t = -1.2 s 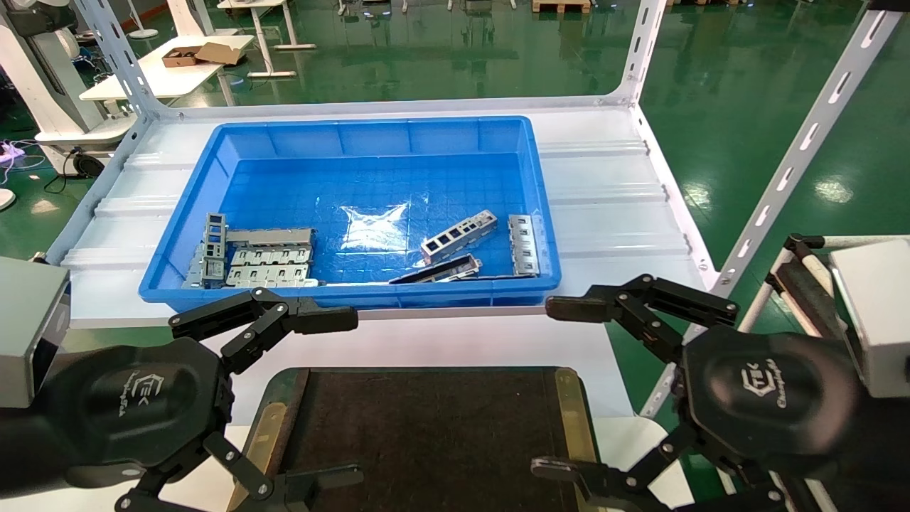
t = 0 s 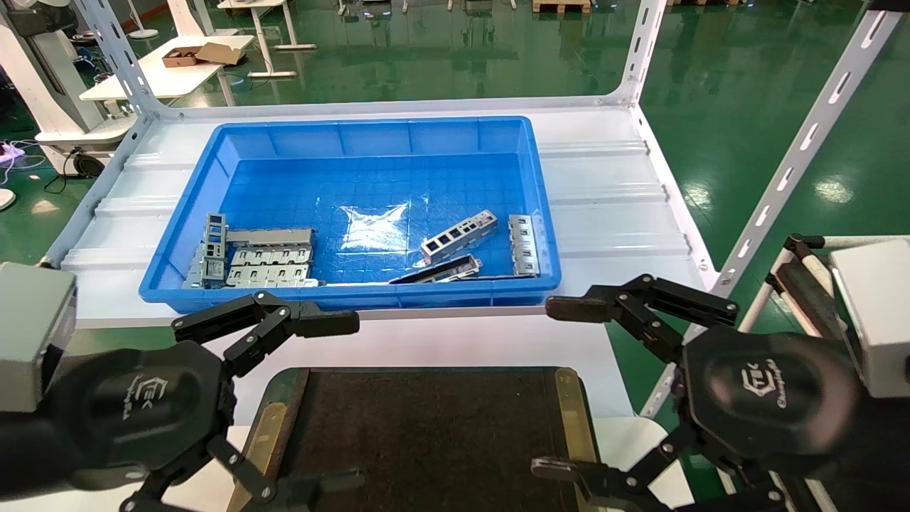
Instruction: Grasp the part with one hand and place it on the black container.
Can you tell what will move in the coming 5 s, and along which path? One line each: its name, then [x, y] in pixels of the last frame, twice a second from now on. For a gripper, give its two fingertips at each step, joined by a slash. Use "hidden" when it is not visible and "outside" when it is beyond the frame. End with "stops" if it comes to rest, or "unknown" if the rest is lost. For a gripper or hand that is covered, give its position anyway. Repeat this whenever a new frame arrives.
perforated silver metal bracket: [459, 235] [459, 235] [459, 235] [459, 235] [459, 235] [459, 235] [459, 234] [456, 232] [464, 175] [458, 208] [464, 329]
robot's left gripper: [346, 448]/[342, 328] [396, 355]/[375, 274] [452, 249]/[418, 201] [478, 237]/[443, 197] [489, 247]/[454, 209] [480, 251]/[448, 220] [469, 244]/[448, 225] [463, 224]/[454, 217] [468, 178]/[460, 172] [462, 206]/[453, 198] [463, 326]/[455, 317]
robot's right gripper: [546, 468]/[546, 306] [546, 468]/[546, 306] [546, 468]/[546, 306] [546, 468]/[546, 306] [546, 468]/[546, 306] [538, 455]/[539, 313] [522, 422]/[524, 335] [515, 388]/[516, 363] [515, 379]/[515, 371] stops

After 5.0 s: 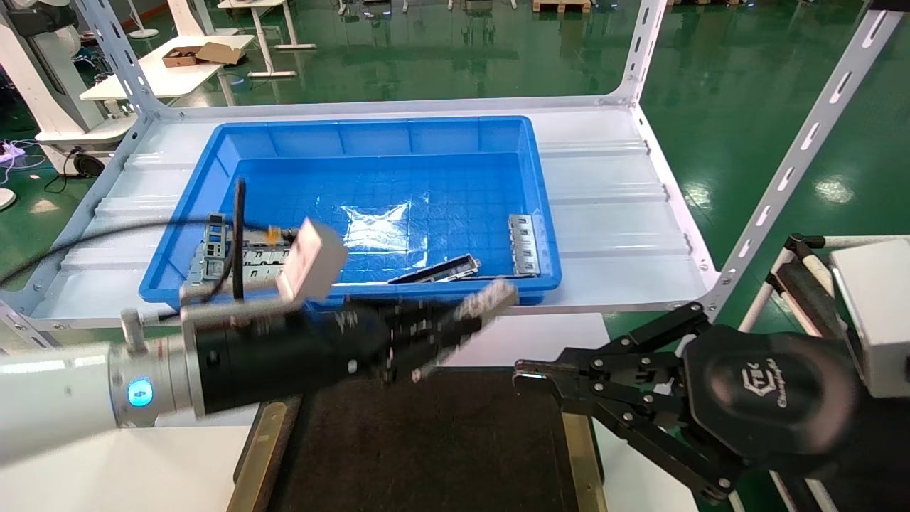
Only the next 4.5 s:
perforated silver metal bracket: [464, 329] [457, 361] [450, 393] [444, 425] [440, 438] [436, 450] [432, 462] stops
robot's left gripper: [463, 326]/[455, 317] [475, 449]/[467, 439] [462, 451]/[453, 447] [443, 422]/[434, 421] [424, 437]/[415, 437] [423, 459]/[413, 460] [433, 455]/[423, 456] [439, 455]/[426, 455] [464, 440]/[439, 438] [472, 464]/[435, 442]
robot's right gripper: [515, 379]/[515, 371] [515, 379]/[515, 371] [515, 379]/[515, 371] [515, 379]/[515, 371] [515, 379]/[515, 371] [515, 379]/[515, 371] [515, 379]/[515, 371] [515, 383]/[515, 368] [518, 407]/[520, 346] [533, 447]/[535, 318]

